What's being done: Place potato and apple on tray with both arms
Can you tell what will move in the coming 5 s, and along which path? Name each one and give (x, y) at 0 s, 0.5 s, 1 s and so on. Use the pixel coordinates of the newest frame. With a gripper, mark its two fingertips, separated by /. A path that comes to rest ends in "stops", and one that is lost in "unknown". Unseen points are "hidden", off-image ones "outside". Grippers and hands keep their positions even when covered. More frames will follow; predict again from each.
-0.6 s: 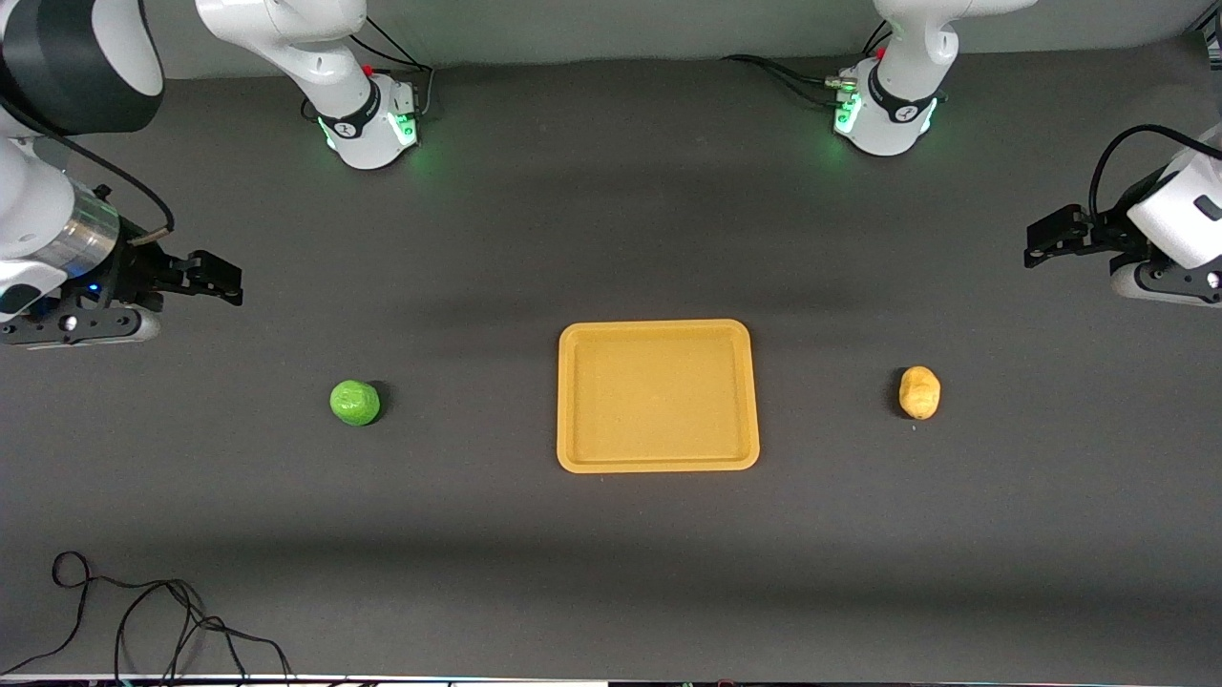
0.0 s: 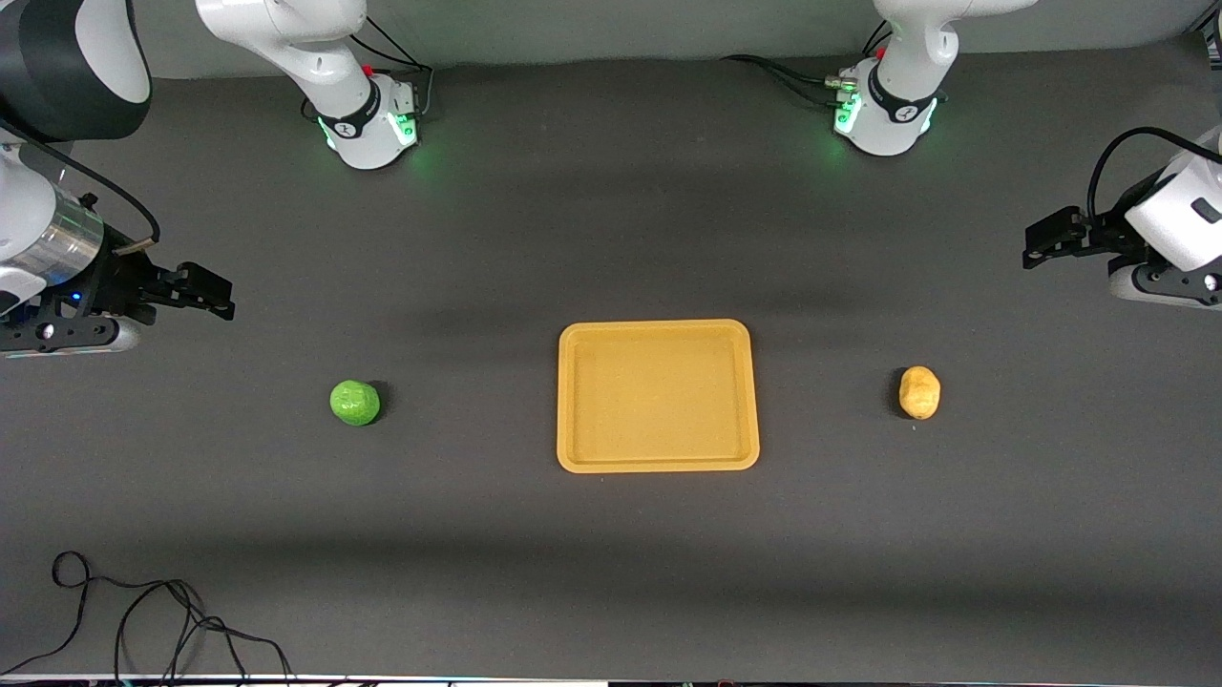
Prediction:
green apple: (355, 403) (355, 403) (355, 403) (355, 403) (358, 403) (359, 396) (343, 384) (324, 370) (346, 362) (379, 356) (499, 373)
yellow potato: (918, 391) (918, 391) (918, 391) (918, 391) (918, 391) (918, 391) (892, 386) (860, 379) hidden hidden (702, 375)
robot's left gripper: (1029, 262)/(1108, 270) (1027, 263)/(1106, 272) (1027, 263)/(1105, 272) (1022, 273)/(1100, 283) (948, 369)/(1013, 381) (899, 400)/(953, 410) (889, 397)/(937, 407) (847, 401)/(880, 403) (726, 385)/(758, 384) (691, 392)/(735, 389) (792, 391)/(858, 387)
robot's right gripper: (159, 318)/(231, 313) (171, 324)/(241, 319) (253, 379)/(313, 373) (314, 406)/(365, 401) (334, 404)/(380, 400) (340, 404)/(377, 400) (314, 393)/(355, 387) (298, 375)/(341, 369) (284, 357)/(330, 349) (351, 360)/(395, 355) (500, 370)/(540, 372)

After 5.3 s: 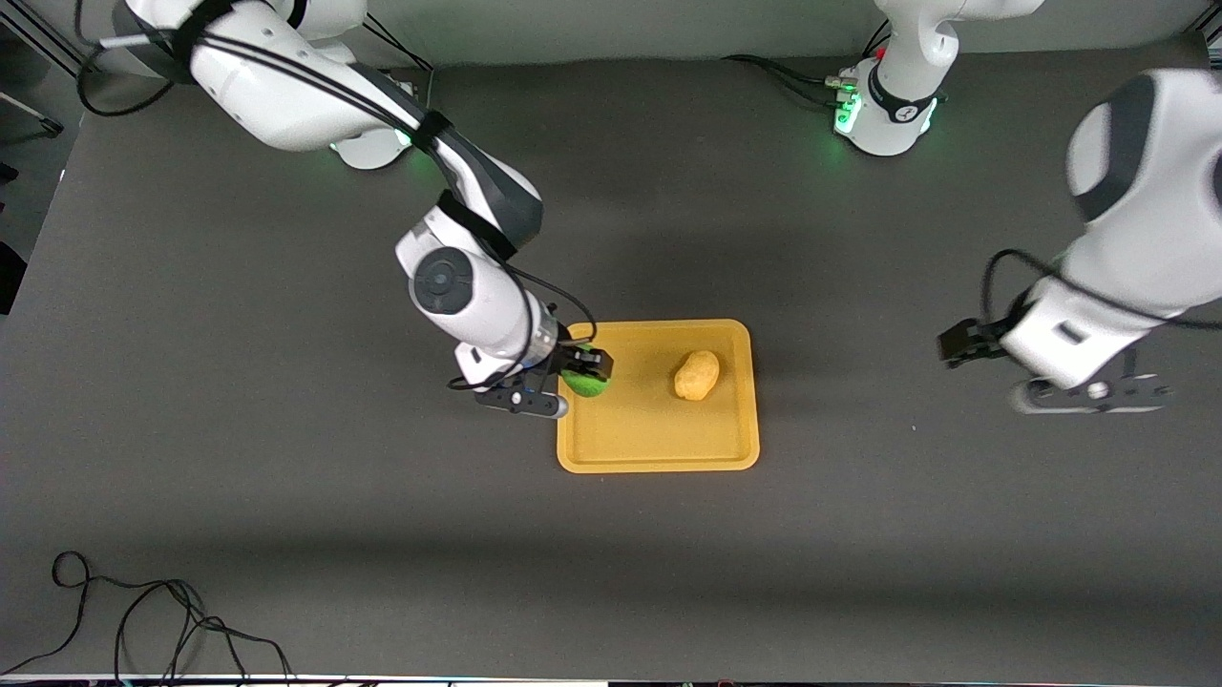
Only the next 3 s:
green apple: (584, 374) (609, 382) stops
robot's left gripper: (953, 361)/(1031, 358) (1043, 322)/(1122, 321) (1034, 321)/(1112, 321) stops
robot's right gripper: (566, 370)/(603, 375) (590, 376)/(624, 383) (586, 380)/(633, 390) (556, 367)/(609, 380) (370, 378)/(434, 382) (197, 337)/(267, 340) (166, 302)/(232, 304)

